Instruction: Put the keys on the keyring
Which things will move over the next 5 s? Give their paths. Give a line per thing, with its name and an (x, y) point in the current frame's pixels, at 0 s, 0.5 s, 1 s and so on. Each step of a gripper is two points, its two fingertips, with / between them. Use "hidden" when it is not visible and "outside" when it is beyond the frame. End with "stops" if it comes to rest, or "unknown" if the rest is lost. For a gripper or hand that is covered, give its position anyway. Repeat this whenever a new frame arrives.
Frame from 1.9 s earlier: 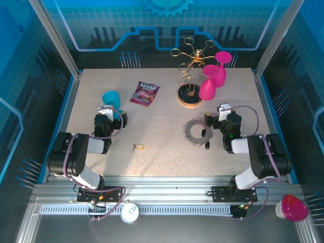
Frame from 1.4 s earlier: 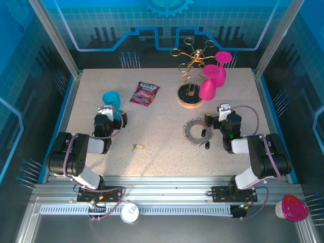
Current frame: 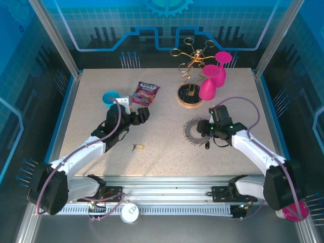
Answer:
large metal keyring with black-tagged keys: (198, 132) (198, 132) (198, 132) (198, 132) (198, 132) (199, 132) (196, 132) (182, 134) (168, 136) (168, 139) (170, 140)
robot's left gripper: (132, 110)/(147, 109) (162, 131)/(172, 132) (183, 135)/(188, 137) (185, 138)/(189, 139) (185, 139)/(188, 140) (184, 138)/(187, 140) (186, 138)/(188, 139) (180, 135)/(181, 135) (166, 127)/(166, 128) (169, 128)/(169, 128) (168, 131)/(168, 131)
robot's right gripper: (199, 127)/(206, 129) (200, 134)/(206, 137) (207, 131)/(212, 134) (208, 132)/(214, 135) (210, 132)/(216, 135) (211, 134)/(217, 137) (212, 134)/(217, 137) (207, 128)/(212, 130) (185, 122)/(189, 118) (173, 133)/(173, 129) (174, 131)/(175, 127)

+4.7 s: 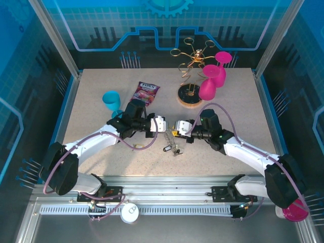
robot's left gripper: (169, 128)/(169, 128) (168, 133)/(168, 133) (168, 134)/(168, 134) (168, 133)/(168, 133) (167, 132)/(167, 135) (164, 132)/(164, 135) (165, 133)/(165, 134) (165, 134)/(165, 135) (166, 133)/(166, 133) stops
robot's right gripper: (173, 132)/(173, 128) (173, 133)/(174, 129) (170, 135)/(170, 133) (169, 133)/(169, 133) (169, 134)/(169, 134) (169, 135)/(169, 134) (168, 135)/(168, 134) (173, 133)/(174, 128) (170, 135)/(170, 131) (168, 132)/(168, 132) (165, 133)/(165, 133)

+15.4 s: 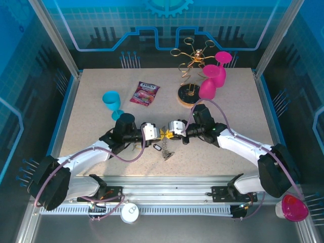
large metal keyring with black-tagged keys: (165, 142) (165, 143) (166, 144) (166, 139) (166, 130) (165, 127) (165, 126) (165, 125) (165, 125) (165, 127) (165, 129)
key with yellow tag: (138, 147) (138, 147) (138, 147) (138, 147) (138, 147) (138, 147) hidden hidden (165, 155) (183, 147) (190, 146)
robot's left gripper: (164, 134)/(164, 136) (164, 136)/(164, 136) (164, 136)/(164, 136) (164, 127)/(164, 127) (162, 118)/(162, 118) (162, 115)/(162, 115) (163, 114)/(163, 115) (162, 114)/(162, 114) (163, 114)/(163, 114) (163, 117)/(163, 117) (162, 120)/(162, 120)
robot's right gripper: (166, 136)/(166, 135) (167, 138)/(167, 133) (177, 135)/(179, 127) (182, 128)/(185, 124) (156, 164)/(158, 157) (132, 154)/(135, 147) (133, 149)/(135, 143) (136, 146)/(136, 146) (161, 153)/(161, 153) (187, 140)/(187, 140) (193, 146)/(193, 146)

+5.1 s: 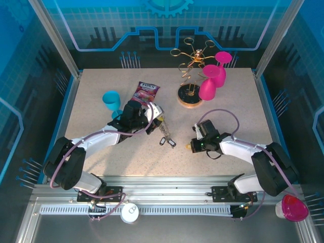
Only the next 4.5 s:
large metal keyring with black-tagged keys: (165, 129) (165, 129) (165, 130) (165, 130) (165, 130) (165, 130) (165, 130) (165, 130) (165, 136) (165, 143)
key with yellow tag: (190, 146) (191, 147) (192, 147) (192, 147) (192, 147) (192, 147) (193, 146) (191, 144) (184, 142) (175, 140)
robot's left gripper: (162, 120)/(162, 120) (162, 120)/(162, 120) (162, 119)/(162, 119) (162, 119)/(162, 119) (162, 119)/(162, 119) (162, 119)/(162, 119) (162, 119)/(162, 119) (162, 120)/(162, 120) (162, 130)/(162, 130) (164, 137)/(164, 137)
robot's right gripper: (193, 146)/(193, 146) (193, 143)/(200, 142) (191, 145)/(197, 142) (191, 146)/(196, 144) (195, 146)/(198, 145) (194, 146)/(197, 145) (195, 145)/(196, 145) (194, 141)/(194, 140) (179, 131)/(180, 131) (174, 136)/(174, 135)

